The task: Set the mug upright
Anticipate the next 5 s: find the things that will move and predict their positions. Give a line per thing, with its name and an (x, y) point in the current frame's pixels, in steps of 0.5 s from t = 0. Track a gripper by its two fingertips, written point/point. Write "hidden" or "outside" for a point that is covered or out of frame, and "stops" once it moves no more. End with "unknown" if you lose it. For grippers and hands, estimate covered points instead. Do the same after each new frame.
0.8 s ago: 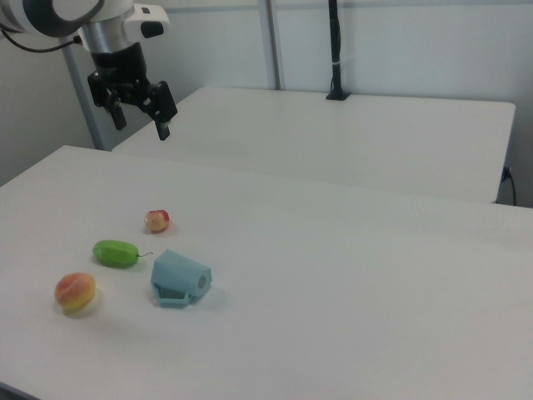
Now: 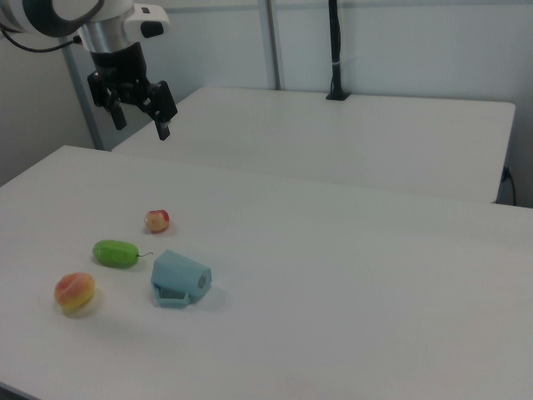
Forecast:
light blue mug: (180, 278) (180, 278) (180, 278) (180, 278) (180, 278) (180, 278) (180, 278) (179, 274) (175, 253) (171, 231) (191, 216)
gripper: (164, 137)/(125, 128) (164, 140)/(124, 131) (154, 150)/(118, 142) (148, 183)/(119, 179) (152, 219)/(128, 220) (169, 249)/(147, 253) (186, 263)/(168, 271) (191, 271)/(180, 278) (195, 269)/(192, 271) (186, 255)/(184, 255) (204, 210)/(201, 208)

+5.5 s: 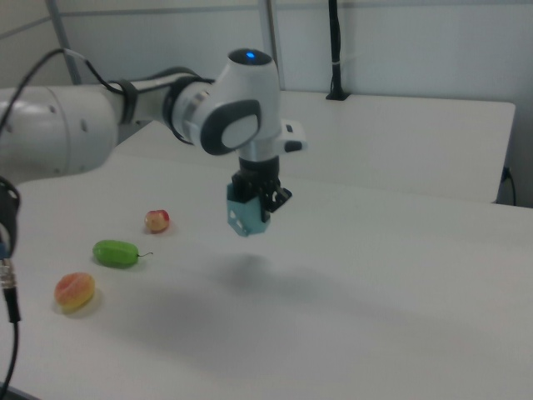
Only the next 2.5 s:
light blue mug: (248, 209) (251, 228) (253, 242) stops
gripper: (266, 219)/(262, 218) (275, 250)/(272, 249) (274, 253)/(264, 251) (285, 220)/(248, 214) (235, 150)/(195, 140) (133, 136)/(100, 121)

